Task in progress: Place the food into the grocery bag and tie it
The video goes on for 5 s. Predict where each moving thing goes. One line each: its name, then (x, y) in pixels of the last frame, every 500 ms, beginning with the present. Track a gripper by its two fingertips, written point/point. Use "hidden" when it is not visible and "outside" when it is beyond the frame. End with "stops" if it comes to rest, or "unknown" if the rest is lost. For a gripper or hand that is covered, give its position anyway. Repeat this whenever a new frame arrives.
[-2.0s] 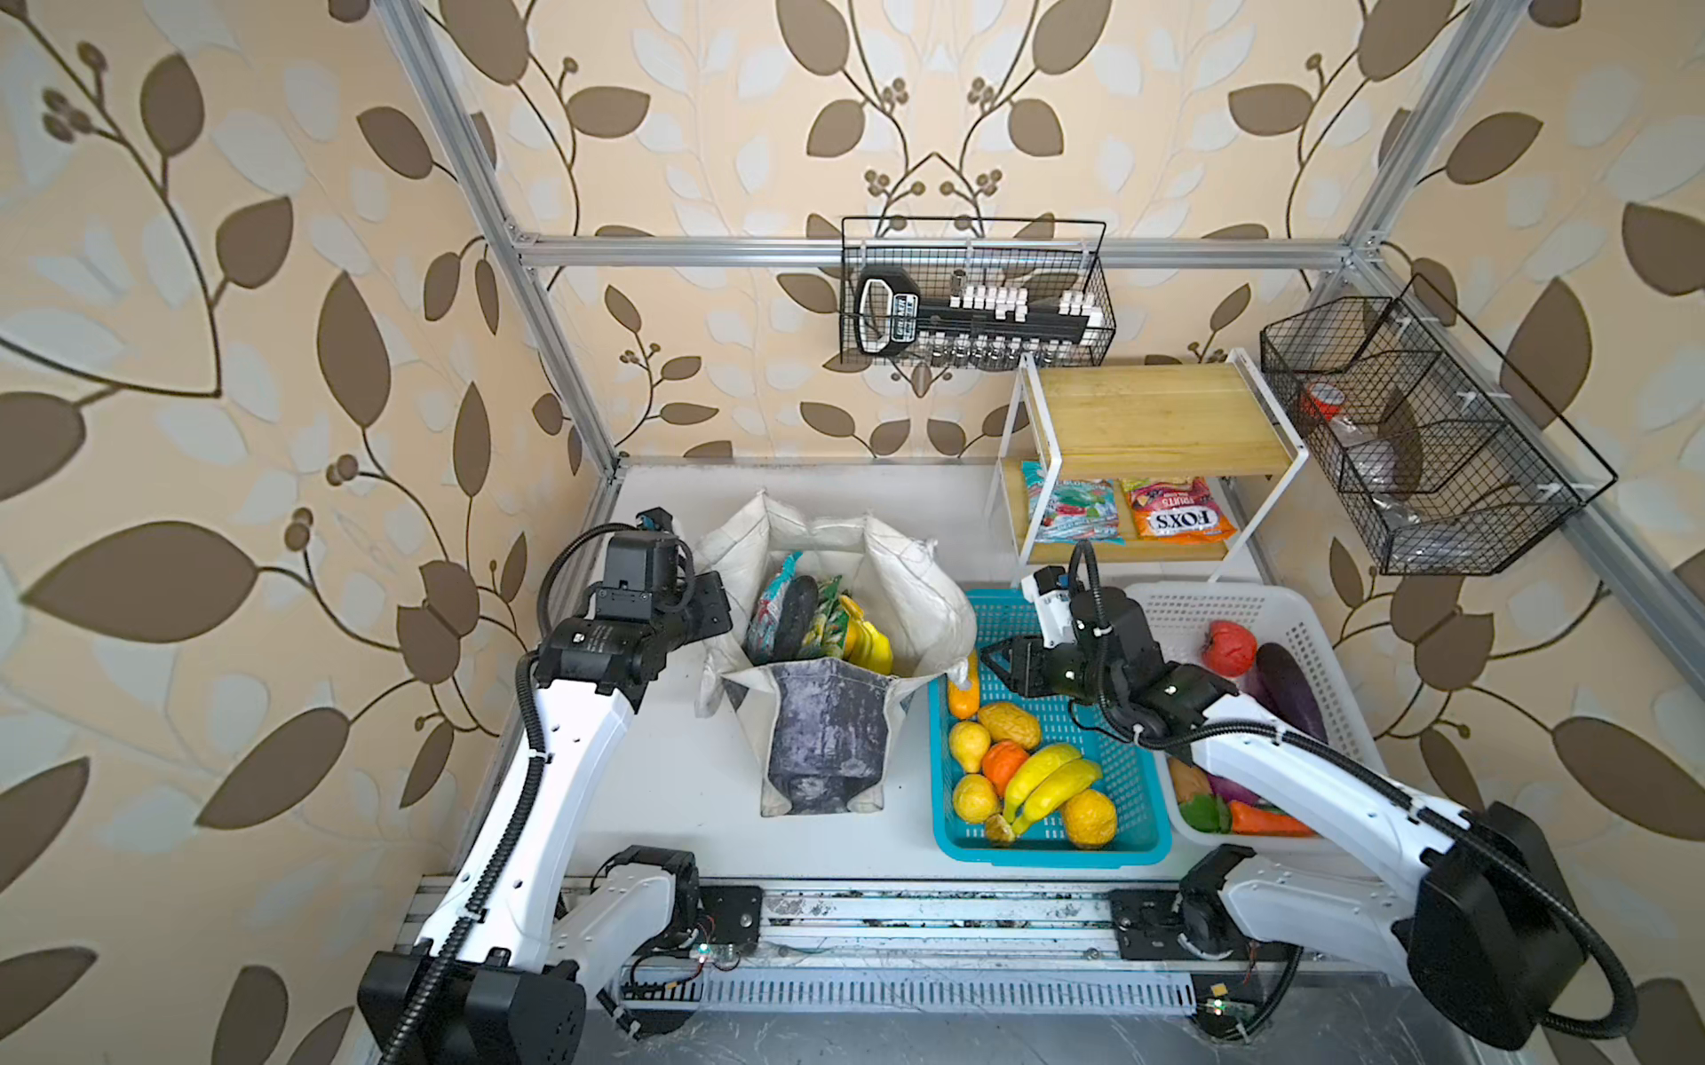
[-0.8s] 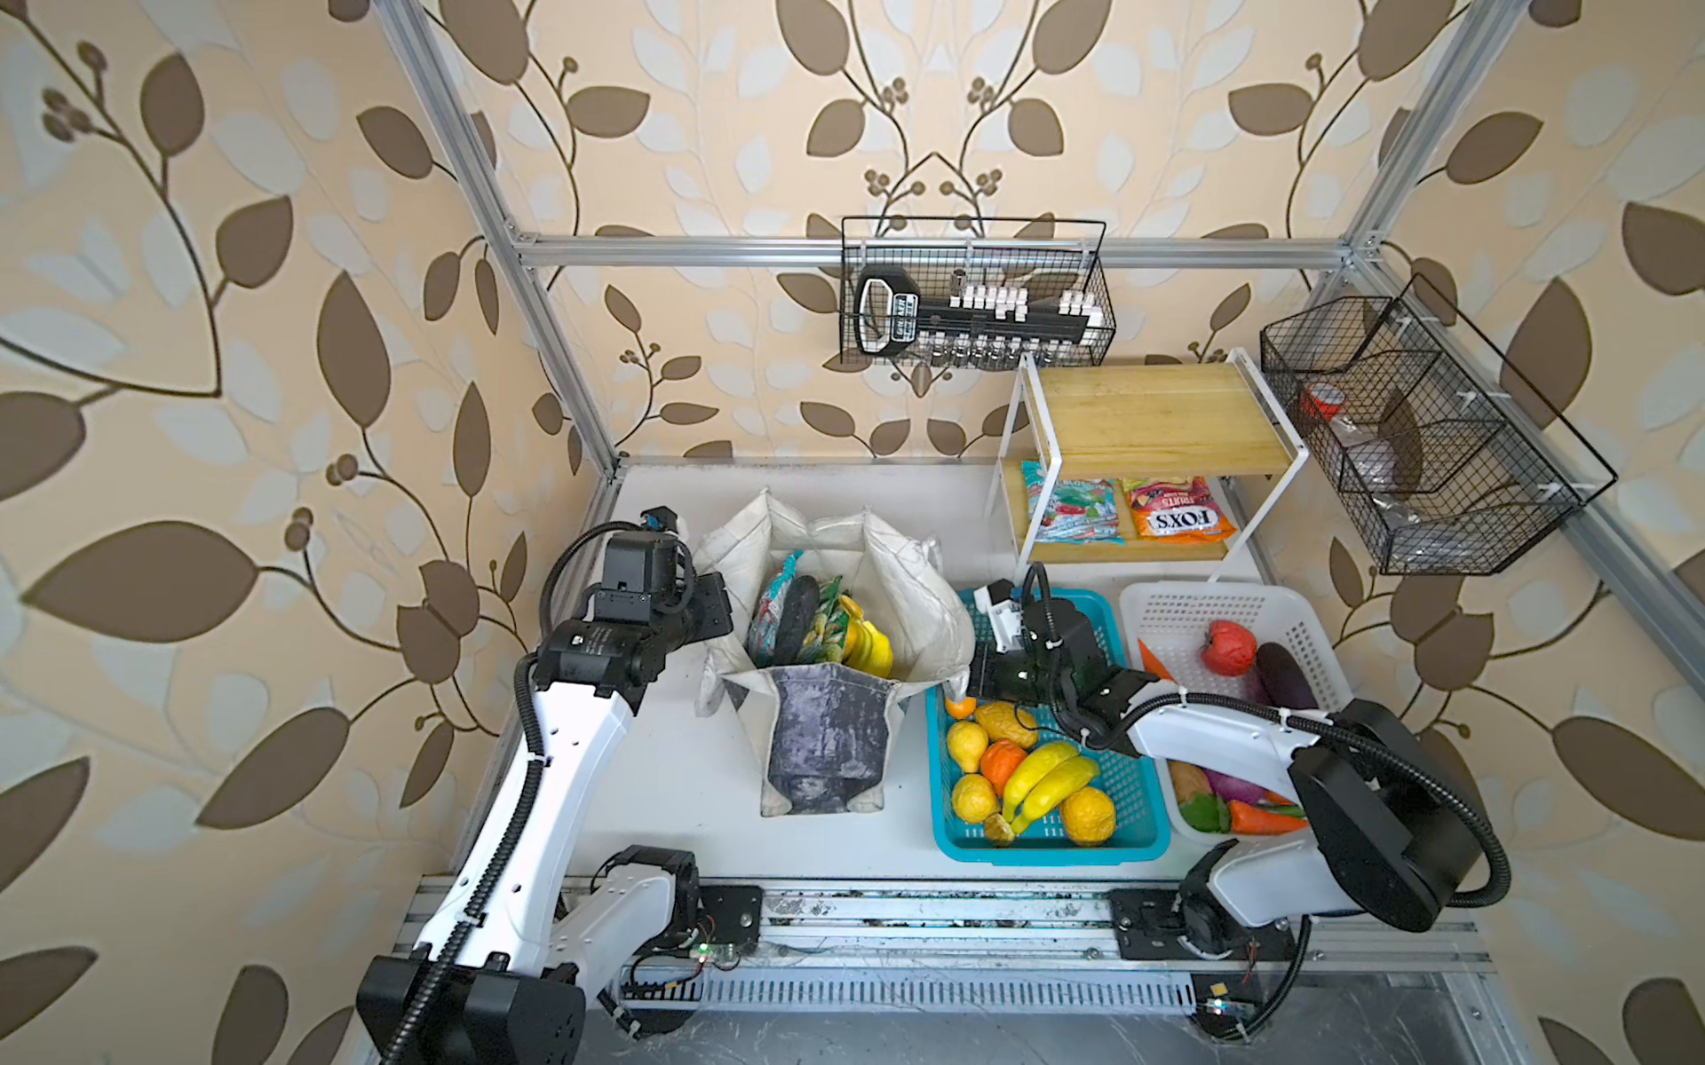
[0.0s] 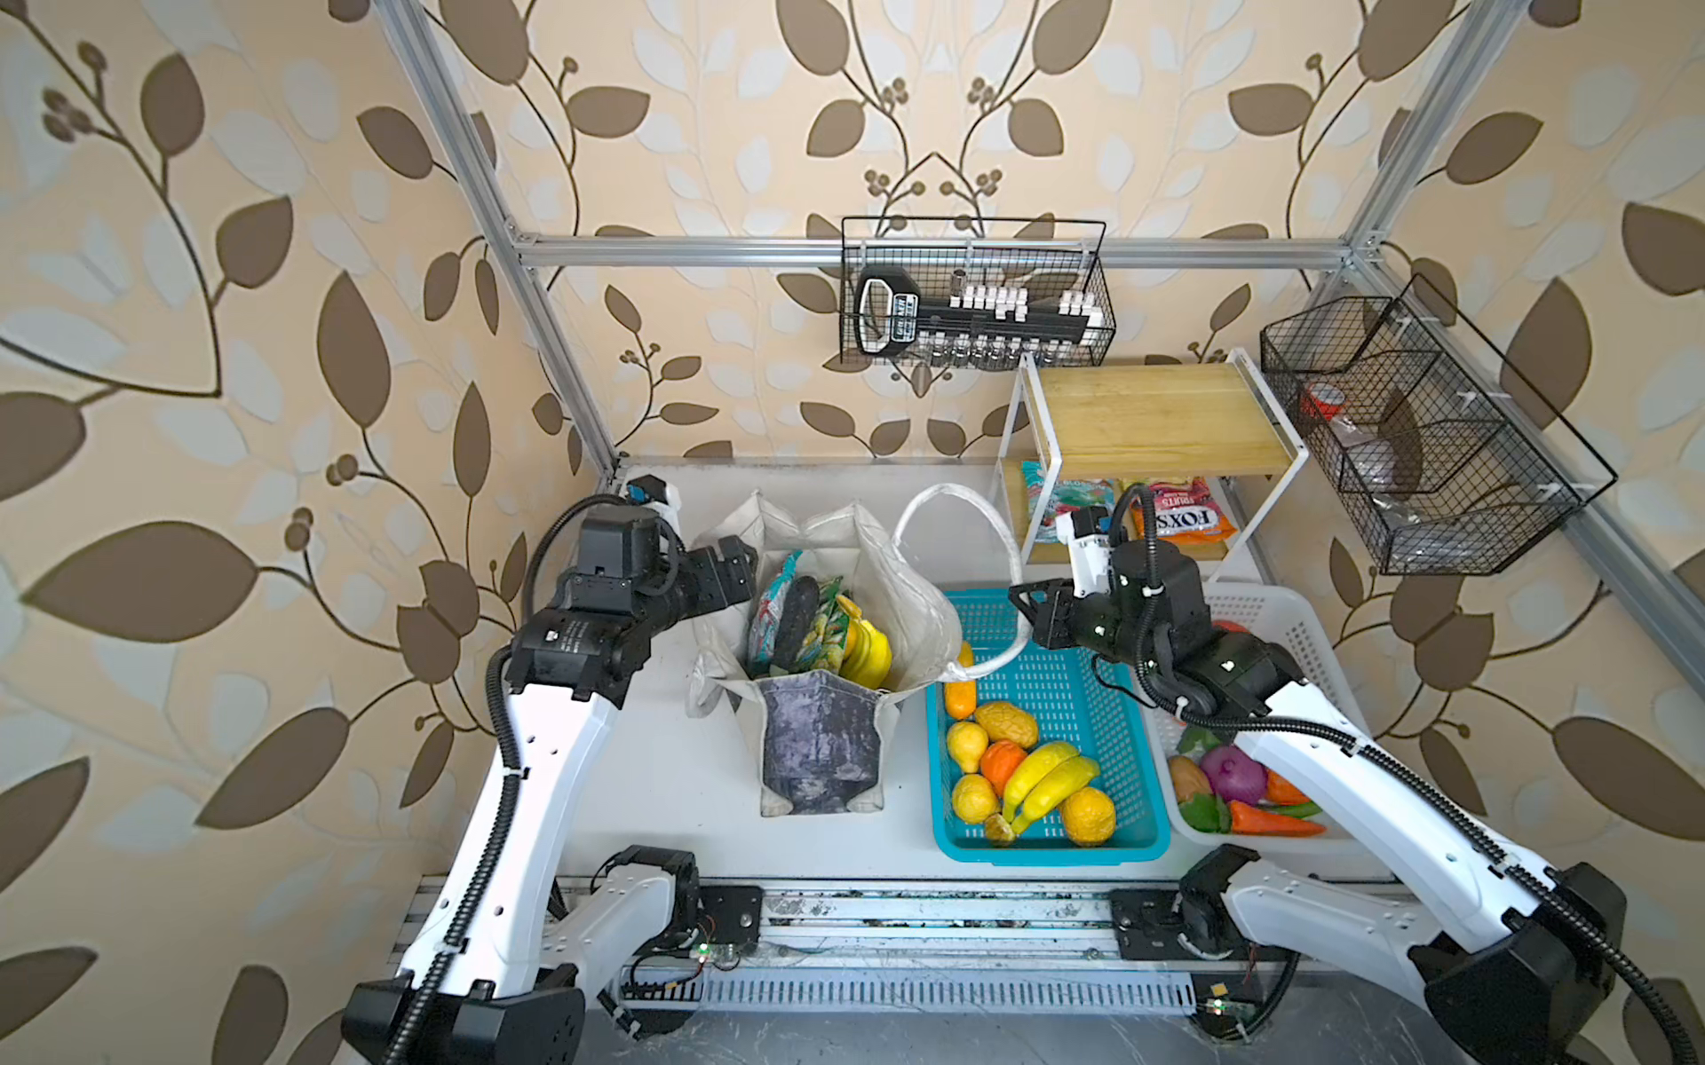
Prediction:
robot's left gripper: (692, 567)/(757, 553) (624, 490)/(695, 462) (584, 636)/(633, 583) (677, 687)/(686, 653) (711, 667)/(717, 634) (744, 646)/(745, 630) (716, 645)/(716, 644) (641, 588)/(641, 587) (737, 500)/(737, 499) (854, 488)/(855, 488) (894, 490)/(896, 490)
robot's right gripper: (1011, 593)/(1016, 593) (1032, 589)/(1037, 589) (1038, 595)/(1043, 594) (1039, 590)/(1043, 590) (1033, 587)/(1038, 587) (1029, 584)/(1034, 583) (1037, 581)/(1042, 581) (1051, 553)/(1056, 553) (961, 539)/(966, 536) (869, 571)/(872, 568) (863, 594)/(864, 590)

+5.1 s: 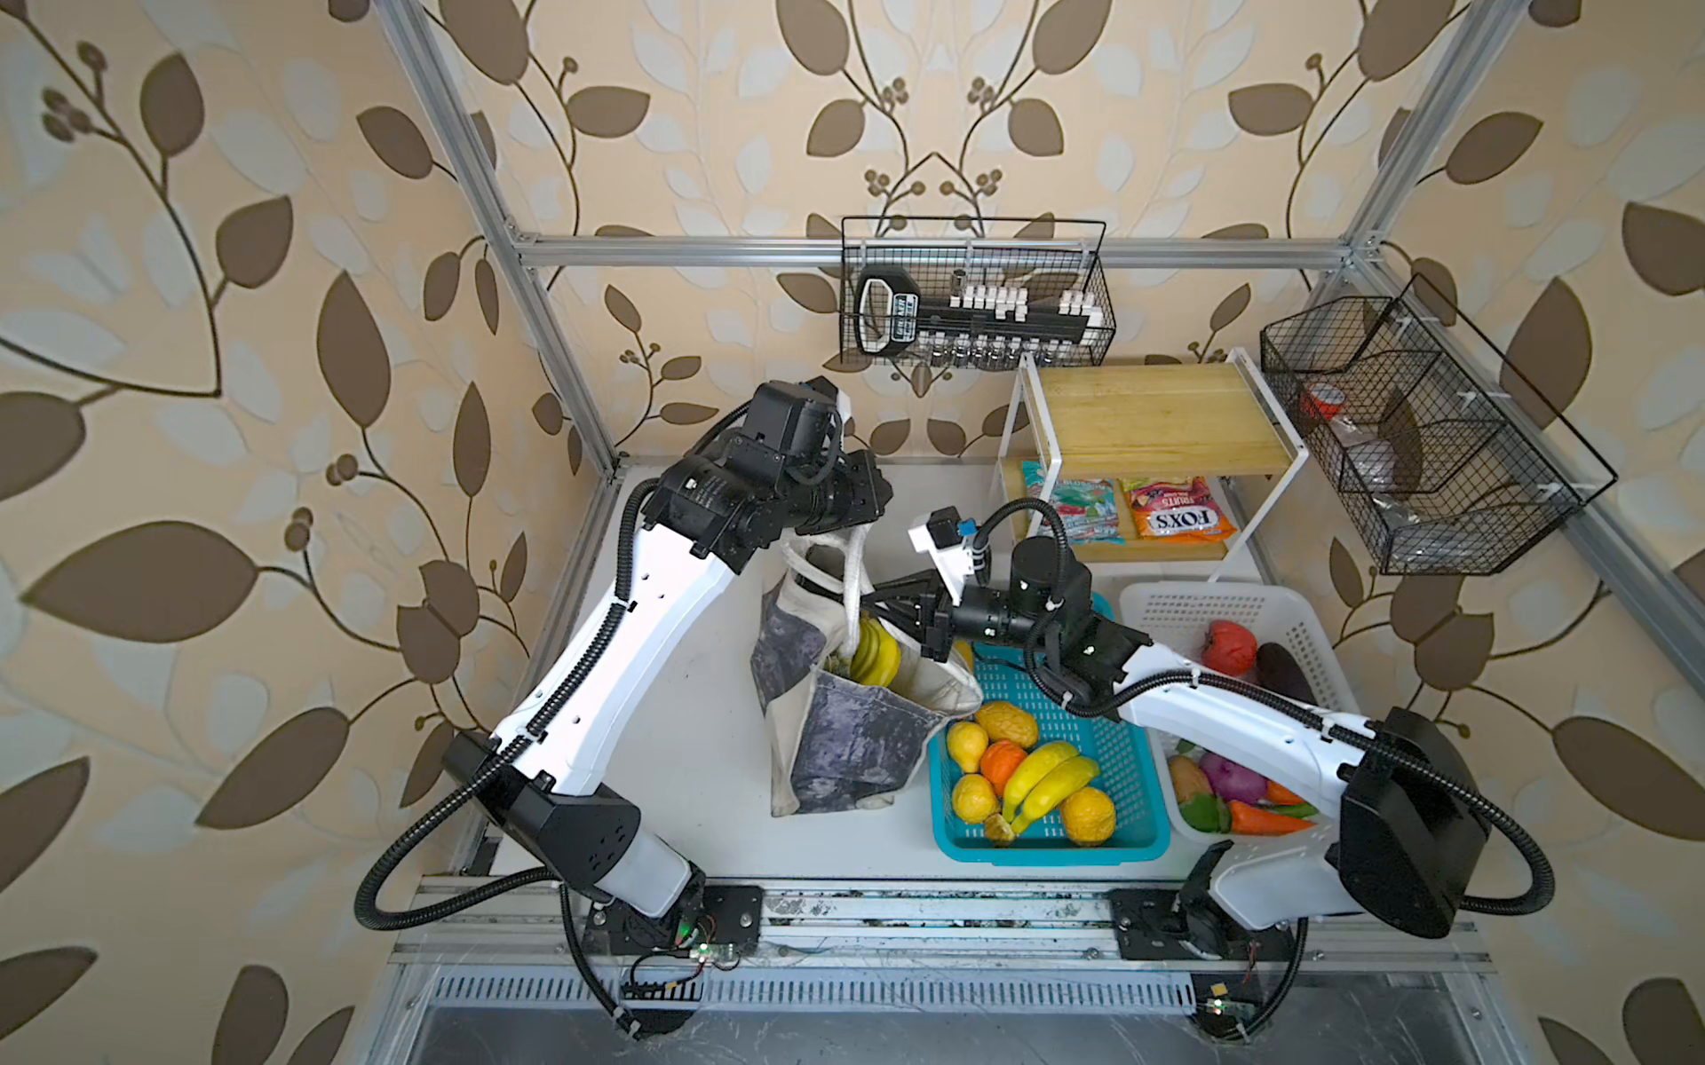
robot's left gripper: (884, 487)/(892, 485) (858, 461)/(909, 455) (821, 447)/(896, 445) (704, 459)/(779, 440) (754, 588)/(787, 530) (795, 588)/(797, 536) (808, 509)/(808, 507) (823, 503)/(823, 501) (824, 506)/(825, 504) (845, 516)/(846, 515) (846, 528)/(847, 527)
robot's right gripper: (863, 600)/(865, 596) (851, 605)/(852, 601) (850, 604)/(851, 599) (850, 605)/(850, 601) (848, 611)/(849, 606) (847, 616)/(849, 611) (852, 609)/(853, 603) (899, 585)/(912, 546) (943, 598)/(963, 542) (920, 580)/(940, 546) (858, 647)/(864, 587)

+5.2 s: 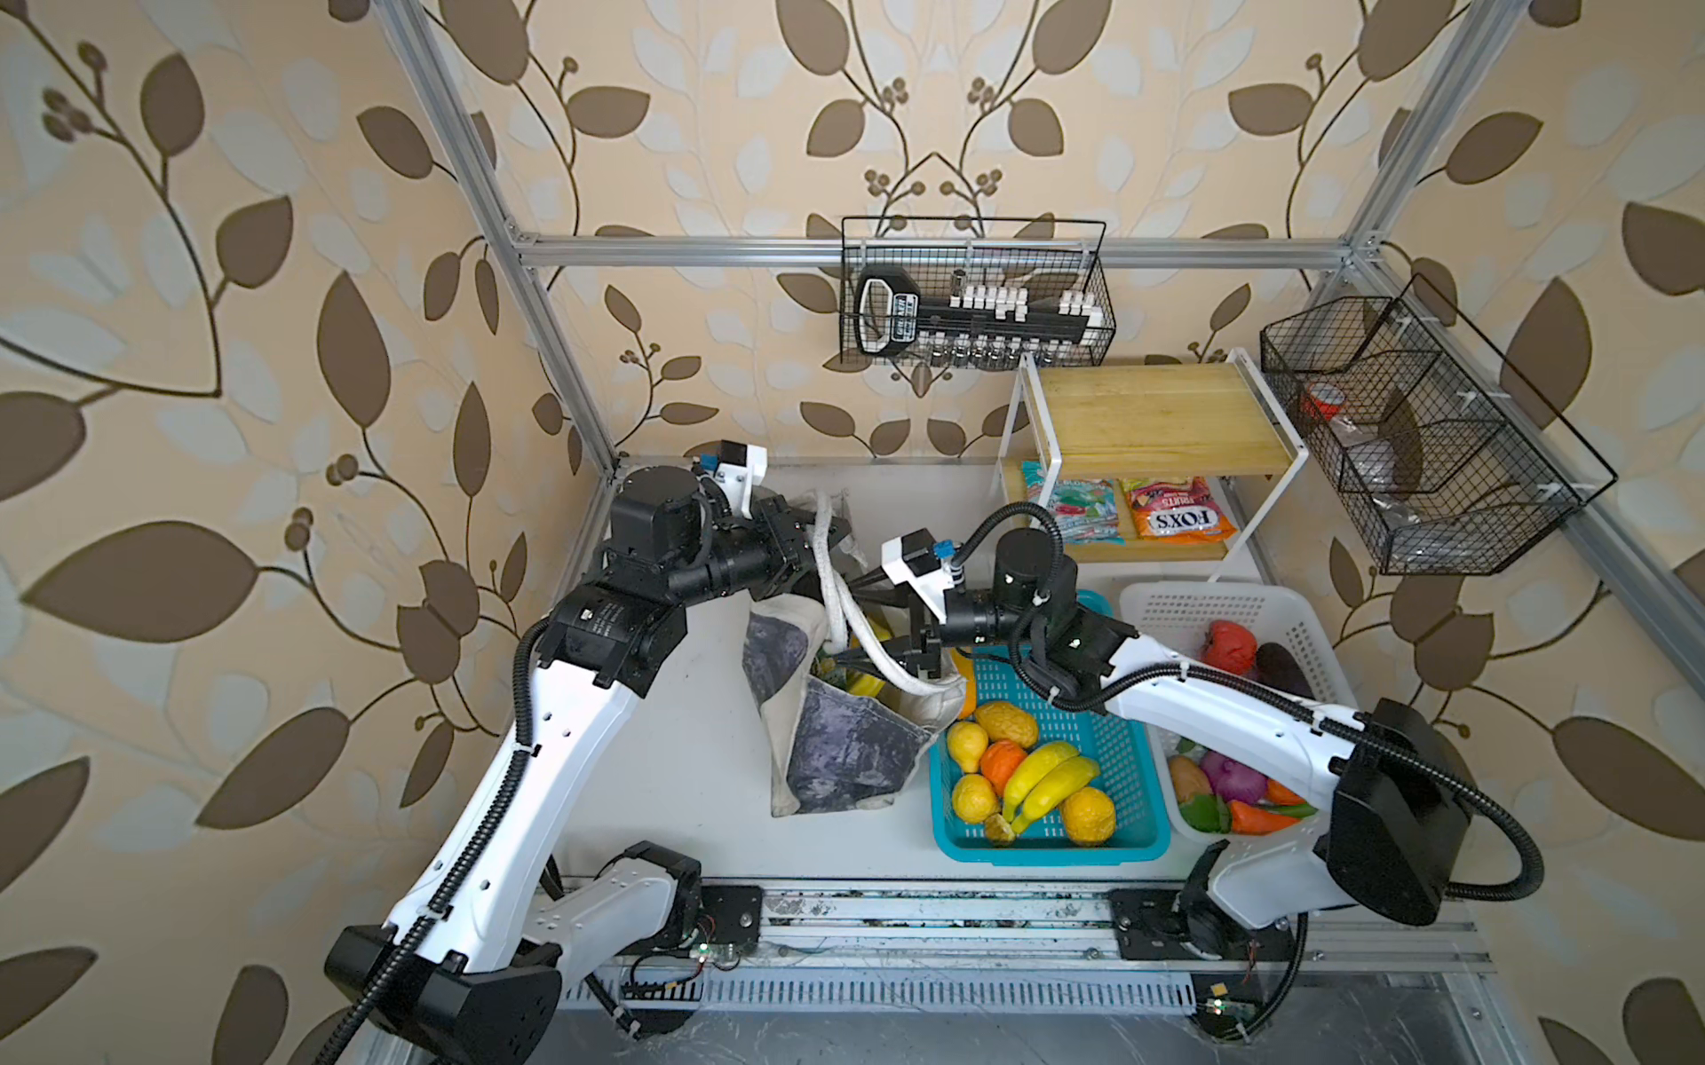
cream canvas tote bag with dark print: (850, 660) (854, 663) (859, 665) (865, 664) (840, 623) (818, 593) stops
robot's left gripper: (846, 529)/(847, 528) (844, 533)/(846, 532) (812, 550)/(814, 549) (783, 574)/(785, 573) (705, 558)/(707, 557) (663, 541)/(664, 540) (673, 552)/(675, 551) (679, 557)/(681, 556) (680, 557)/(682, 556) (681, 558)/(682, 556) (667, 559)/(668, 557)
robot's right gripper: (836, 658)/(838, 596) (811, 628)/(811, 623) (880, 606)/(882, 602) (921, 595)/(924, 592) (885, 543)/(888, 541) (868, 486)/(872, 485) (882, 486)/(886, 485) (863, 487)/(890, 477) (823, 497)/(867, 460) (804, 514)/(847, 453) (828, 478)/(831, 474)

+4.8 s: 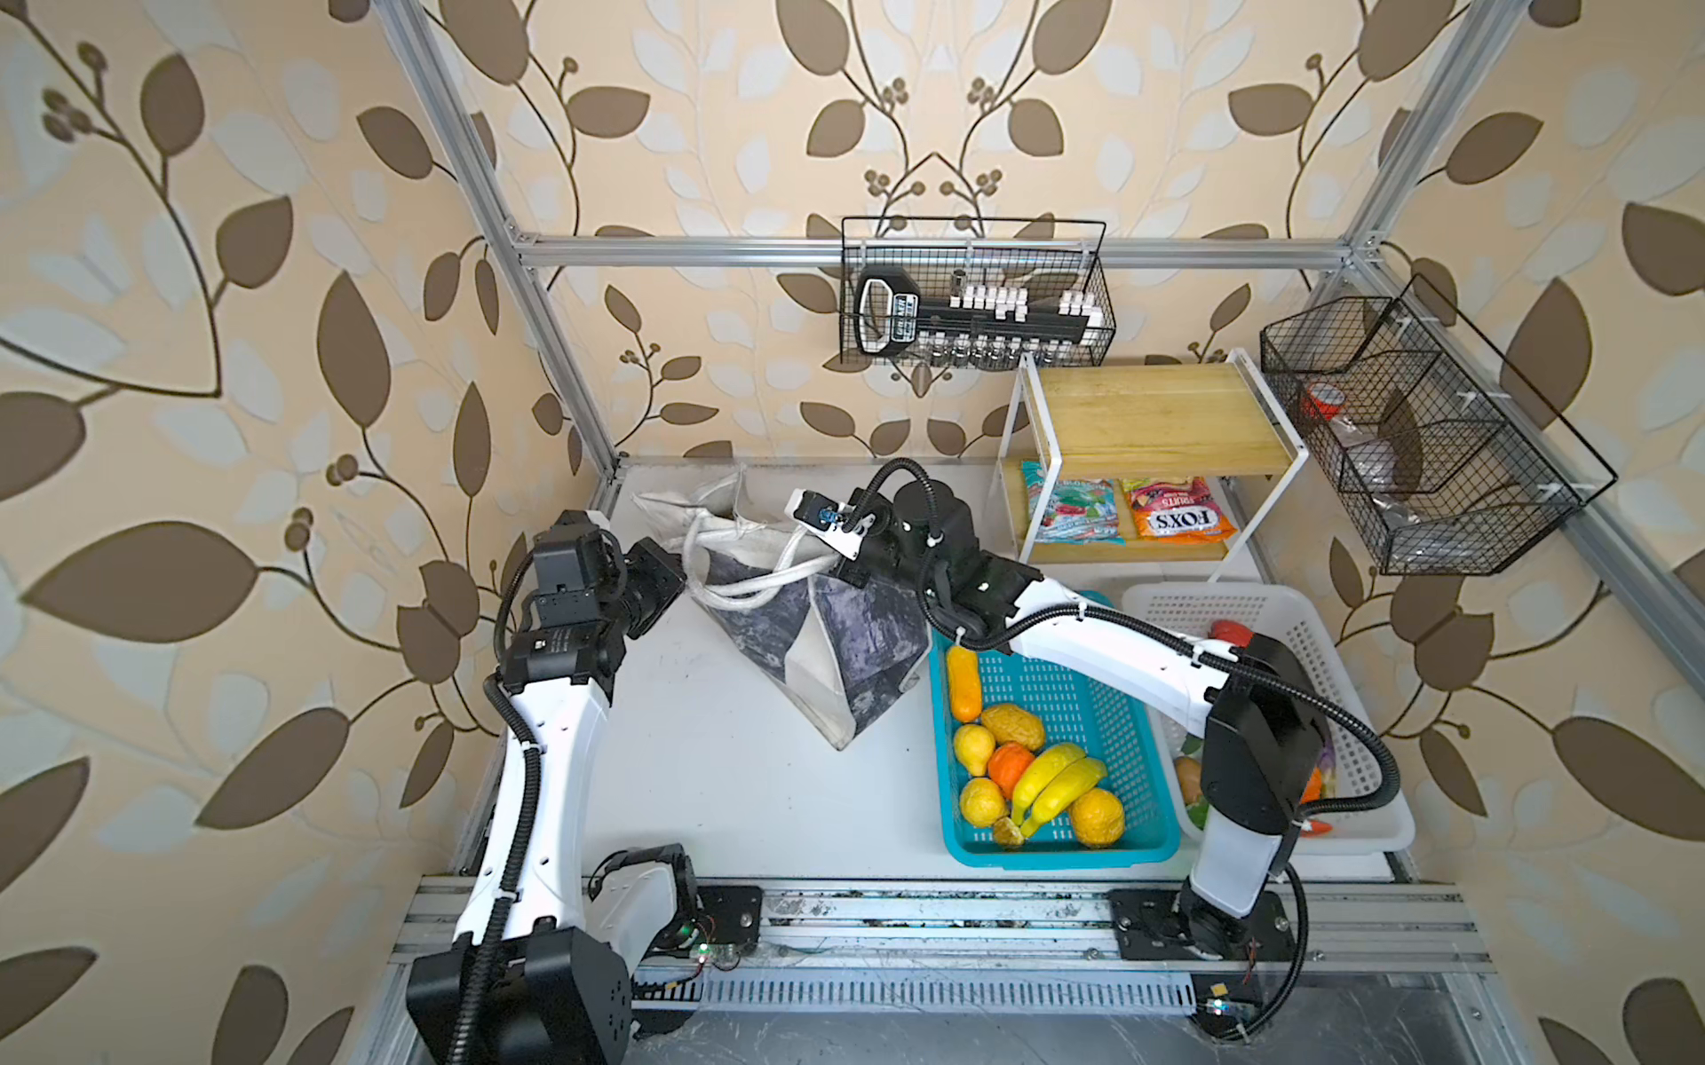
robot's left gripper: (682, 559)/(684, 558) (655, 547)/(657, 545) (654, 550)/(655, 548) (667, 556)/(668, 554) (654, 567)/(668, 545) (638, 577)/(668, 531) (650, 596)/(699, 563) (708, 617)/(772, 607) (694, 629)/(760, 626) (673, 622)/(736, 614) (691, 615)/(751, 613)
robot's right gripper: (803, 514)/(804, 511) (862, 474)/(865, 472) (872, 471)/(875, 470) (877, 471)/(883, 468) (876, 471)/(903, 457) (913, 465)/(945, 452) (993, 516)/(1053, 488) (1134, 602)/(1204, 609) (1139, 609)/(1207, 619) (1127, 608)/(1196, 616) (1120, 603)/(1189, 609)

